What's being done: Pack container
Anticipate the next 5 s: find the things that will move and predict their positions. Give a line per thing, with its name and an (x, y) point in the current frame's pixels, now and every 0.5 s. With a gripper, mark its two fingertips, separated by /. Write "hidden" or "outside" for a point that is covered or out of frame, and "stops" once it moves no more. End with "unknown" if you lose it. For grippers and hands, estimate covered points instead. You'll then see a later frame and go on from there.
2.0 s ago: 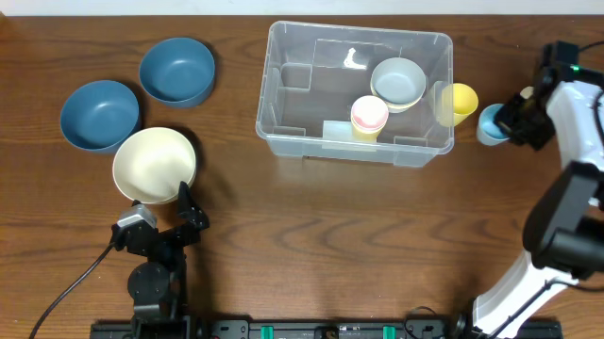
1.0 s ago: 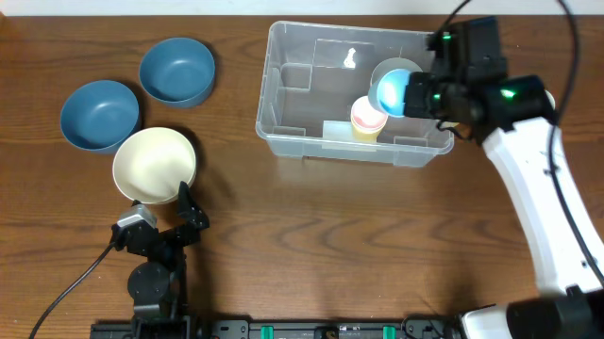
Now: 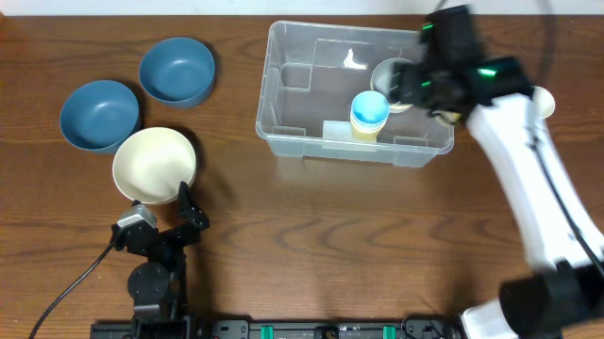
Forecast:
yellow cup: (458, 104) (458, 104) (458, 104) (458, 104) (458, 104) (443, 105) (457, 111) (457, 111) (455, 113) (478, 95) (450, 82)
cream cup: (531, 107) (531, 107) (539, 87) (559, 63) (587, 52) (600, 57) (602, 70) hidden hidden hidden hidden
robot's right gripper: (398, 82)/(437, 90) (564, 80)/(596, 110) (536, 111)/(562, 135) (536, 129)/(544, 137) (518, 119)/(530, 128) (461, 91)/(482, 101) (460, 90)/(479, 99) (467, 99)/(487, 108) (462, 119)/(474, 124) (485, 119)/(485, 119) (469, 76)/(469, 76)

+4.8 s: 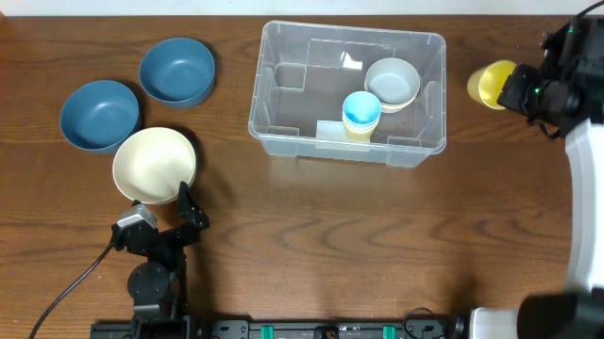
yellow cup: (493, 85) (386, 77) (368, 98) (365, 104) (362, 109) stops
robot's right gripper: (510, 89)/(510, 89) (401, 78)/(401, 78) (385, 98)/(388, 98) (375, 106)/(403, 108) (483, 90)/(523, 105) outside outside outside outside outside outside

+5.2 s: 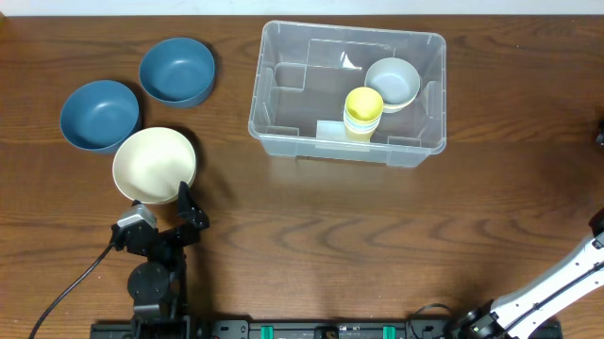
cream cup: hidden hidden hidden hidden hidden (565, 58) (462, 27) (377, 77) (375, 94) (369, 98) (363, 103)
robot's right gripper: outside outside outside outside outside (570, 44)/(570, 44) (428, 47)/(428, 47) (379, 94)/(379, 94) (375, 106)/(375, 106) (345, 114)/(382, 98) (333, 113)/(375, 93)

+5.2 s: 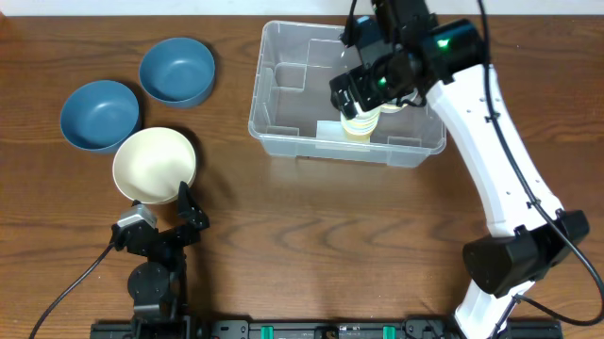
light blue cup: (360, 114) (357, 114) (360, 114) (361, 114) (360, 116) (366, 118) (381, 115) (392, 113) (387, 115) (383, 117) (381, 118)
yellow cup: (361, 110) (358, 110) (361, 110) (361, 111) (362, 113) (369, 115) (384, 112) (395, 110) (390, 112) (384, 114) (382, 114)
cream cup: (361, 105) (358, 104) (361, 105) (362, 105) (365, 108) (375, 110) (389, 106) (400, 104) (393, 106) (387, 109) (384, 109)
nested pink and yellow cups: (359, 120) (357, 120) (359, 120) (359, 120) (358, 121) (362, 122) (377, 119) (388, 118) (385, 120) (381, 121) (379, 122)
robot's right gripper: (337, 101)/(381, 81) (366, 83)/(413, 82) (360, 90)/(393, 98) (364, 99)/(391, 106) (368, 121)/(382, 125) (374, 122)/(377, 123) (407, 115)/(410, 115) (412, 112)/(415, 113) (402, 111)/(406, 111) (393, 118)/(409, 117) (389, 117)/(421, 114)

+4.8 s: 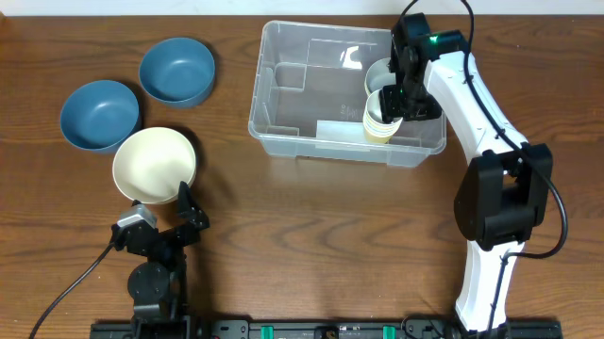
large cream bowl: (155, 166) (155, 166) (155, 166) (155, 166) (155, 166) (155, 166) (155, 166) (155, 166) (155, 166) (152, 159) (146, 143)
robot's left gripper: (138, 200)/(183, 184) (138, 200)/(183, 184) (138, 200)/(183, 184) (141, 198)/(186, 184) (127, 189)/(184, 179) (148, 155)/(200, 146) (166, 128)/(211, 124) (178, 148)/(211, 146) (181, 154)/(207, 152) (181, 161)/(206, 160) (194, 164)/(195, 163)
robot's right gripper: (388, 120)/(417, 117) (391, 94)/(430, 91) (457, 42)/(512, 51) (516, 43)/(572, 61) stops

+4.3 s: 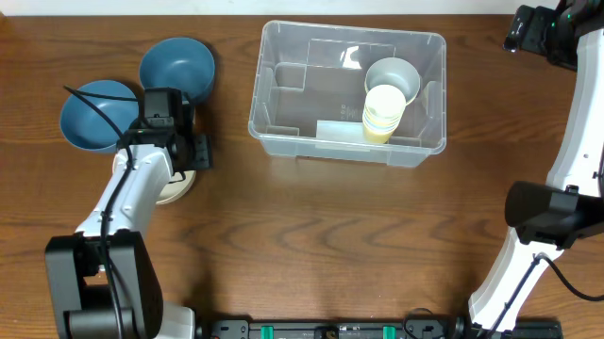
large cream bowl: (155, 166) (148, 149) (142, 133) (147, 105) (218, 52) (287, 40) (301, 55) (306, 72) (314, 81) stops
robot's left gripper: (179, 155)/(205, 153) (192, 166)/(199, 166) (184, 151)/(185, 151) (197, 106)/(198, 106) (273, 43)/(275, 43) (338, 63)/(339, 63) (340, 76)/(341, 76) (339, 92)/(340, 92) (334, 91)/(344, 97) (315, 47)/(340, 58) (186, 29)/(215, 32)

